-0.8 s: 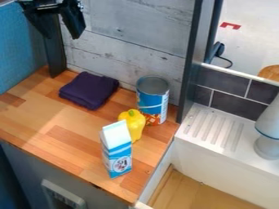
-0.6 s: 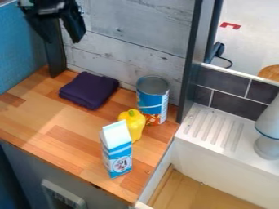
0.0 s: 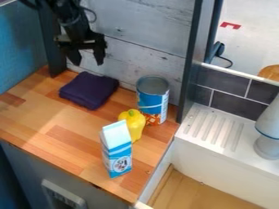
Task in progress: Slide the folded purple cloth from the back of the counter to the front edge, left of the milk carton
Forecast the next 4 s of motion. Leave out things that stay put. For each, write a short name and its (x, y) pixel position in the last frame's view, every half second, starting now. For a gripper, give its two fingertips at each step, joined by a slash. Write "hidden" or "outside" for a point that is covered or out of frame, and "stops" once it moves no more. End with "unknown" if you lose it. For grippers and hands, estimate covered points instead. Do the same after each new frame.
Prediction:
folded purple cloth: (89, 90) (89, 90) (88, 90) (85, 95) (78, 110) (70, 125) (65, 135) stops
black robot gripper: (78, 65)/(100, 65) (78, 76)/(100, 75) (76, 81)/(99, 82) (73, 87)/(96, 90) (67, 100)/(89, 104) (60, 114)/(82, 118) (51, 115)/(73, 119) (40, 97)/(63, 99) (34, 86)/(57, 87)

